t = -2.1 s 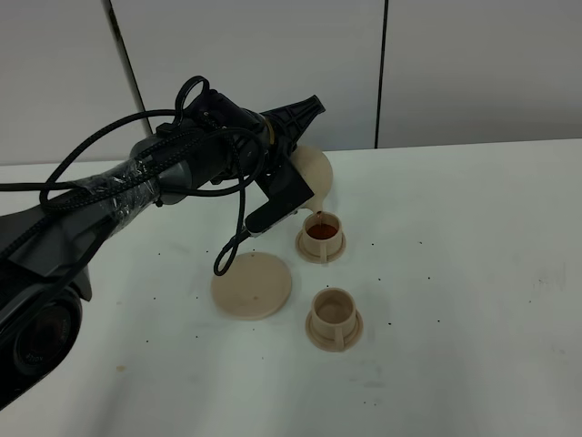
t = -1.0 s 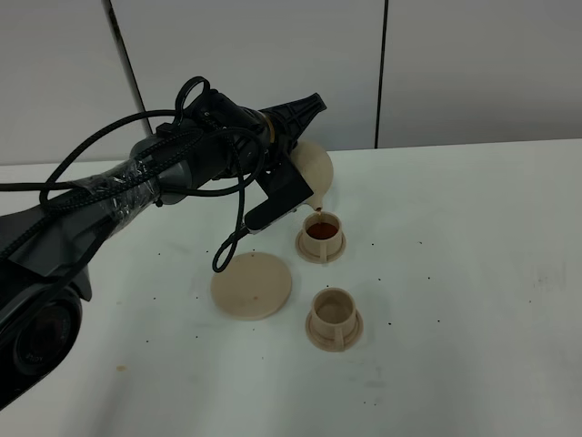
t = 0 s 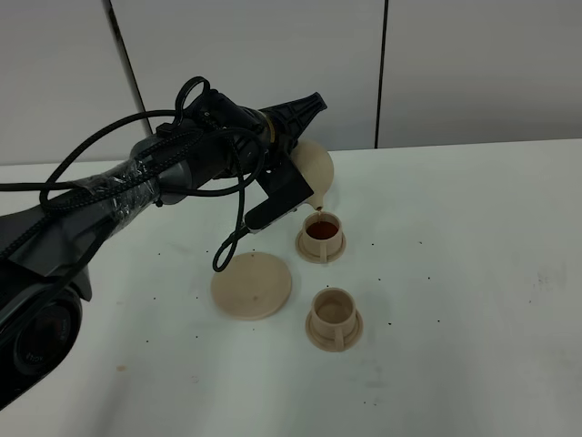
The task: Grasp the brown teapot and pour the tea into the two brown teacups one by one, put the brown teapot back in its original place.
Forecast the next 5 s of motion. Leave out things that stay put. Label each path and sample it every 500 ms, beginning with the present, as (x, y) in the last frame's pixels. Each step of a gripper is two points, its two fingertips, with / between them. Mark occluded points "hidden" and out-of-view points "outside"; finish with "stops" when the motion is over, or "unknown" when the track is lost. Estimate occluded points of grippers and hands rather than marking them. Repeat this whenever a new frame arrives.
brown teapot: (305, 170) (305, 169) (304, 170) (304, 171) (301, 176) (297, 181) (294, 183) (287, 181) (275, 183) (273, 195) (269, 206)
black robot gripper: (290, 151)/(296, 144) (290, 150)/(296, 143) (289, 151)/(295, 144) (287, 153)/(292, 145) (281, 159)/(287, 152) (275, 168)/(280, 160) (267, 171)/(273, 164) (256, 173)/(262, 166) (242, 181)/(246, 174) (237, 198)/(241, 191) (232, 215)/(235, 207)

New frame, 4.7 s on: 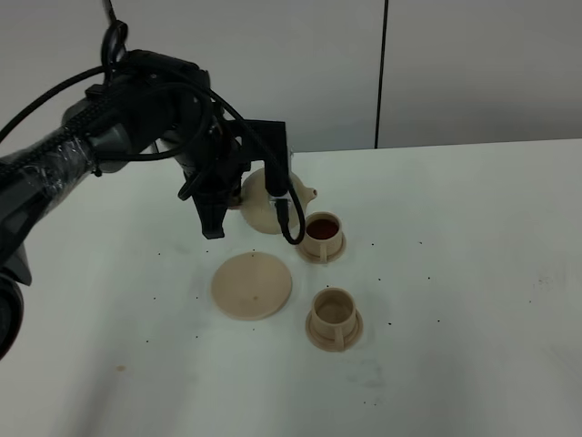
brown teapot: (274, 200) (265, 211) (265, 213) (269, 216) (297, 240) (303, 237) (288, 254) (262, 274) (251, 273) (253, 258) (266, 257)
black robot gripper: (237, 206)/(241, 198) (227, 222)/(230, 214) (227, 225)/(230, 217) (231, 227)/(234, 219) (256, 247)/(259, 238) (260, 244)/(262, 235) (245, 260)/(247, 251) (219, 280)/(222, 271) (208, 276)/(211, 266) (211, 254)/(216, 245) (227, 244)/(232, 236)

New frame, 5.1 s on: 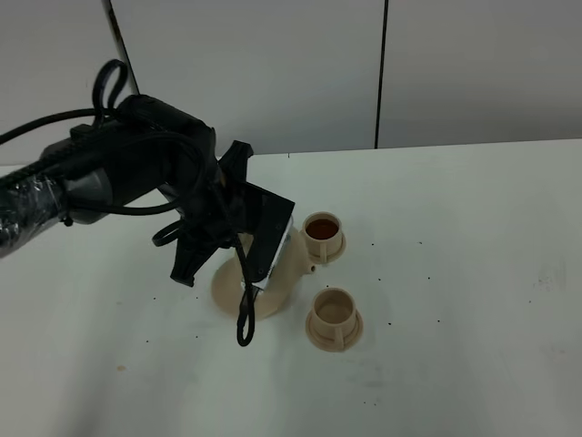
brown teapot: (270, 258) (276, 257) (283, 257) (287, 256) (287, 254) (286, 254) (289, 254) (297, 253) (303, 251) stops
black robot gripper: (232, 243)/(237, 235) (241, 238)/(247, 230) (252, 235)/(257, 227) (259, 231)/(264, 223) (262, 228)/(268, 219) (265, 226)/(271, 218) (271, 225)/(278, 217) (281, 223)/(288, 215) (288, 221)/(294, 214) (291, 220)/(298, 213) (294, 219)/(301, 213)

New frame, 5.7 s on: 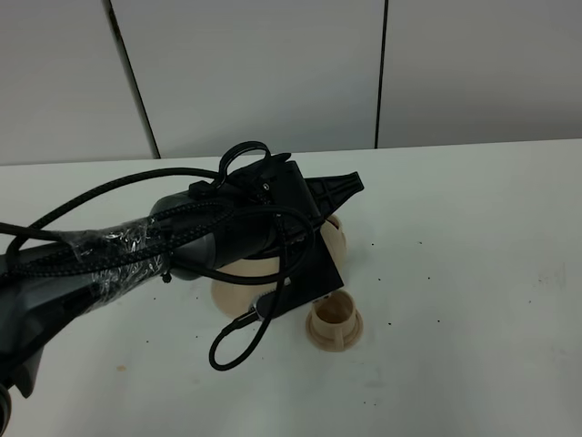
brown teapot: (307, 249) (309, 249) (310, 248) (312, 248) (315, 248) stops
black robot gripper: (297, 218)/(305, 212) (300, 218)/(308, 211) (303, 217)/(310, 211) (305, 217)/(314, 210) (310, 217)/(318, 211) (314, 217)/(322, 211) stops

